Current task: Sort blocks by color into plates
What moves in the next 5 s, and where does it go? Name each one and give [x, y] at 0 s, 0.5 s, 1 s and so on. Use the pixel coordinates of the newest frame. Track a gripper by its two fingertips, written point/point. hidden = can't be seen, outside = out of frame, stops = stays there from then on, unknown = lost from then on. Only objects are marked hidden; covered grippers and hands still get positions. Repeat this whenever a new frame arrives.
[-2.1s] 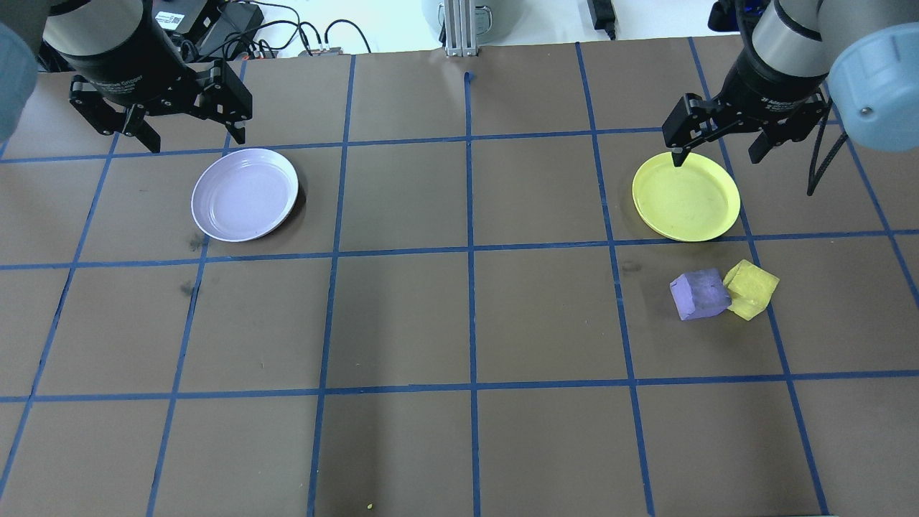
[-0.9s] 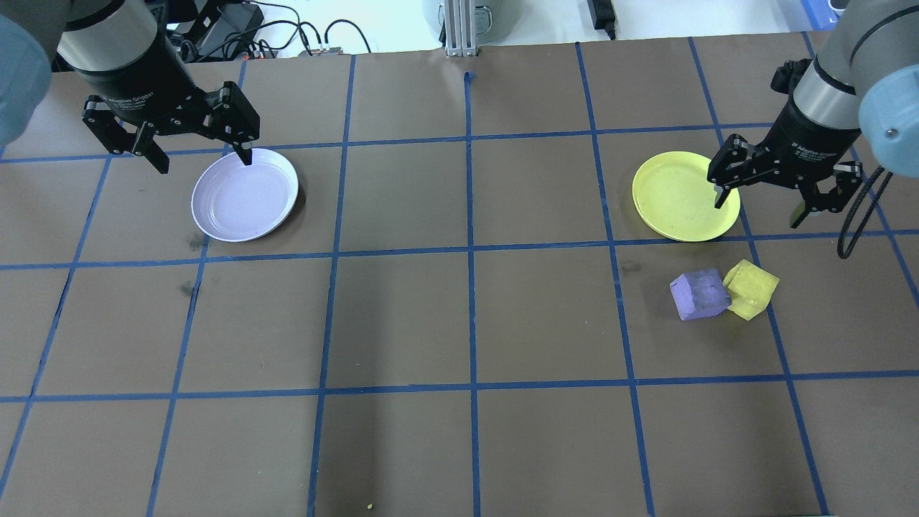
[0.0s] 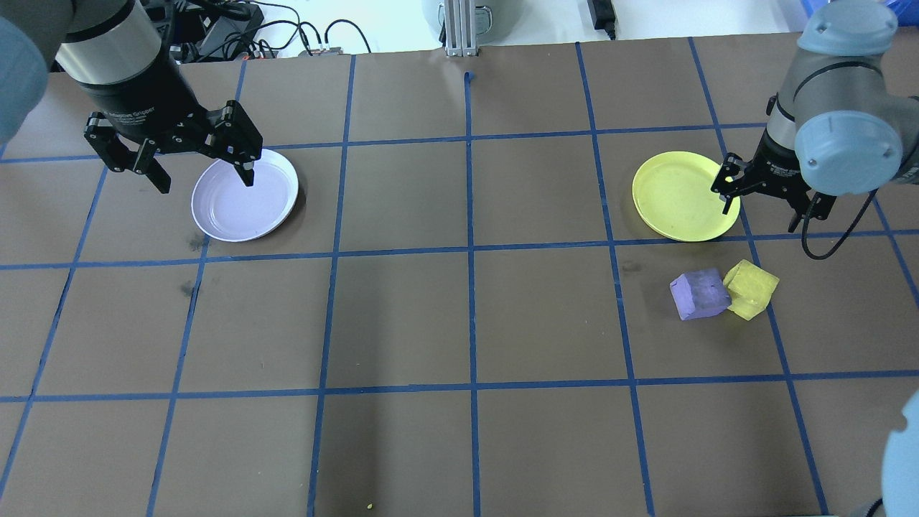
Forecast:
yellow foam block: [751, 289] [751, 289] [751, 289] [751, 289] [747, 289] [737, 287] [751, 311] [784, 359] stops
robot's right gripper: [730, 212]/[790, 228] [732, 255]/[793, 269] [740, 263]/[799, 277] [734, 263]/[793, 277] [742, 279]/[767, 285] [738, 277]/[738, 277] [749, 245]/[749, 245] [741, 205]/[790, 218] [759, 241]/[826, 243] [752, 302]/[816, 300] [770, 334]/[832, 332]

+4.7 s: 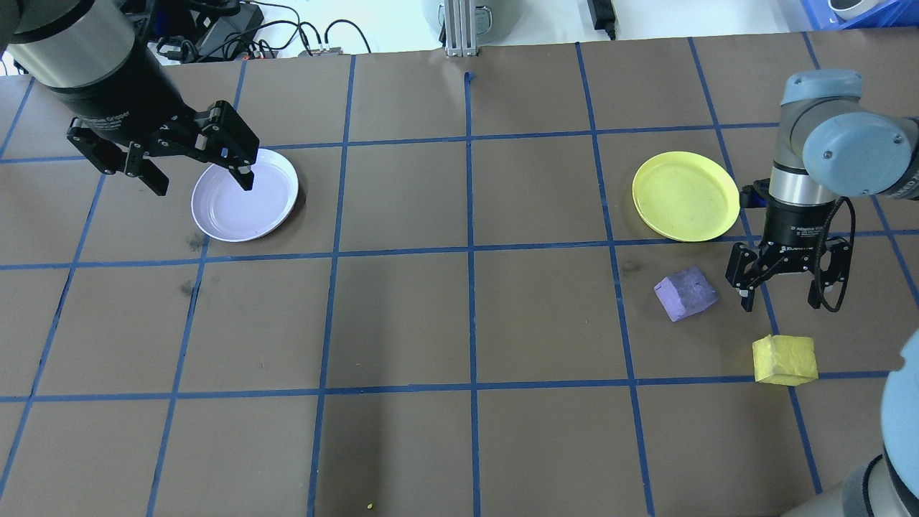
yellow foam block: [784, 359] [784, 359] [784, 359] [784, 359] [780, 362] [795, 331] [799, 258] [764, 198] [718, 175] [696, 175] [691, 180]
robot's right gripper: [752, 313]/[814, 310] [773, 345]/[836, 344] [772, 348]/[834, 349] [773, 359]/[817, 360] [787, 368]/[787, 368] [795, 340]/[795, 340] [820, 259]/[820, 259] [769, 197]/[769, 197] [708, 173]/[725, 174] [680, 174]/[734, 177] [688, 174]/[745, 177]

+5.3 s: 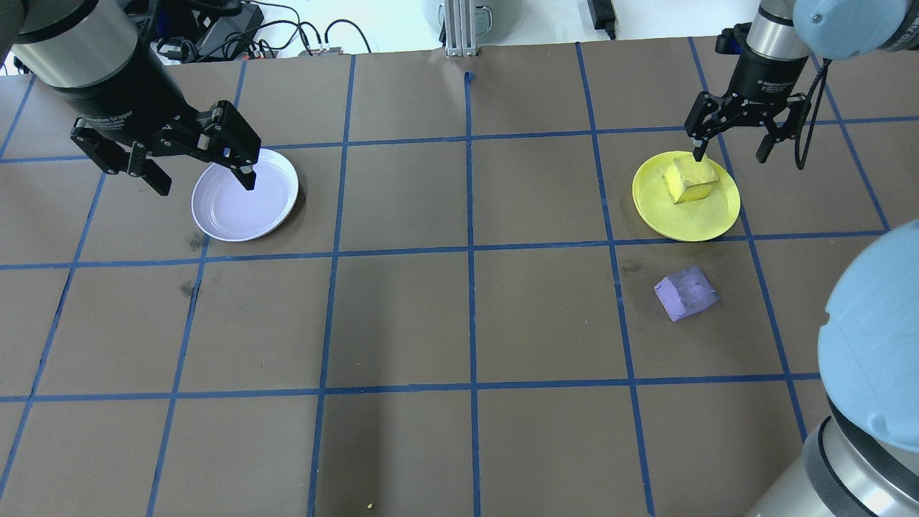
purple foam block: [686, 293] [686, 293] [686, 293] [686, 293] [686, 293] [686, 293] [693, 281] [663, 227] [558, 211] [481, 232] [441, 257]
robot's right gripper: [699, 158]/[759, 160] [676, 165]/[731, 162] [655, 230]/[705, 221] [660, 264]/[708, 251] [659, 283]/[705, 269] [681, 296]/[681, 296] [691, 280]/[691, 280] [663, 226]/[663, 226] [550, 201]/[550, 201] [455, 246]/[455, 246] [417, 265]/[430, 265]

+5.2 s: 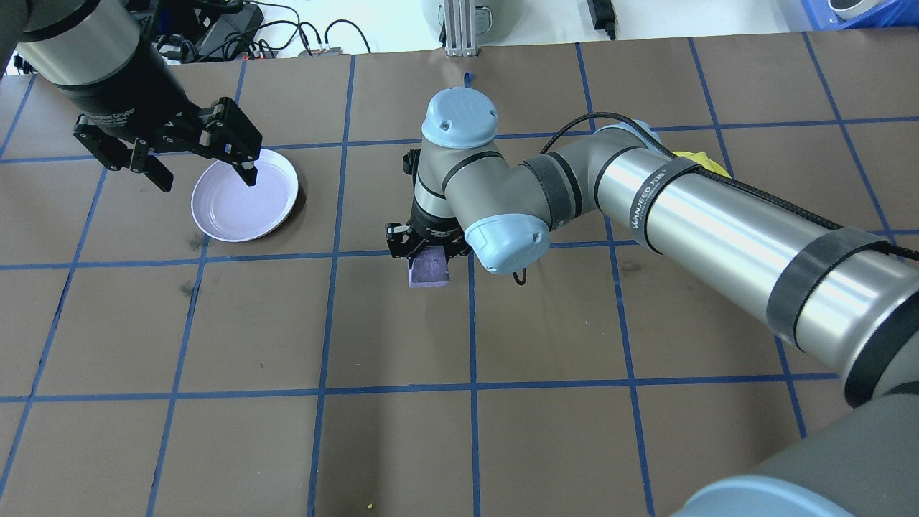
robot's left gripper: [172, 184]/[250, 179] [172, 183]/[250, 180] [173, 179]/[250, 176] [199, 158]/[272, 141] [301, 156]/[362, 134] [343, 186]/[401, 175] [357, 213]/[410, 204] [365, 236]/[417, 225] [383, 237]/[434, 225] [383, 245]/[433, 233] [394, 263]/[426, 255]
robot's right gripper: [399, 261]/[442, 261] [383, 257]/[436, 254] [402, 227]/[457, 224] [501, 177]/[557, 168] [583, 172]/[647, 163] [614, 206]/[686, 194] [634, 206]/[708, 189] [639, 202]/[714, 183] [642, 203]/[719, 184] [643, 201]/[720, 182] [636, 183]/[711, 164]

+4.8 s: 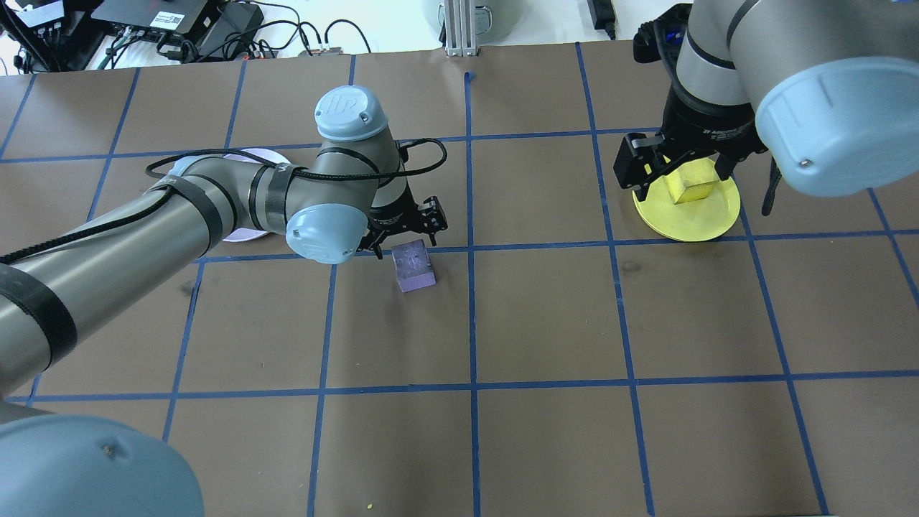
purple foam block: [414, 266] [414, 266] [409, 265] [370, 247] [284, 189] [229, 152] [220, 166] [236, 181] [247, 189] stops
robot's left gripper: [383, 256]/[433, 244] [402, 265]/[420, 260] [403, 259]/[411, 256] [361, 238]/[369, 237] [283, 182]/[292, 180] [224, 145]/[233, 144] [221, 161]/[230, 160] [223, 174]/[251, 173] [215, 174]/[260, 172] [191, 154]/[243, 147] [173, 115]/[244, 102]

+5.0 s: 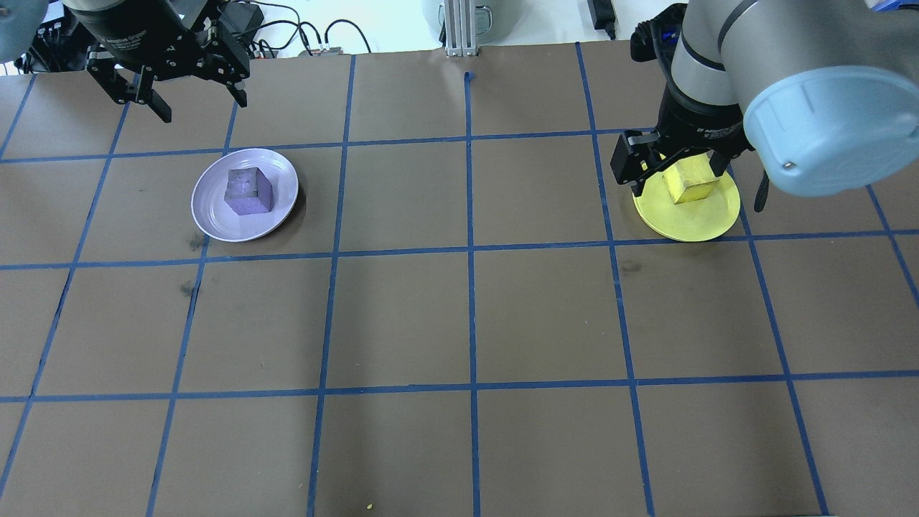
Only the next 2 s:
robot's left gripper: [174, 114]/[246, 101] [192, 141]/[269, 129] stops
robot's right gripper: [636, 189]/[711, 171] [635, 187]/[709, 169] [629, 191]/[702, 173] [633, 192]/[708, 175] [622, 205]/[700, 191]

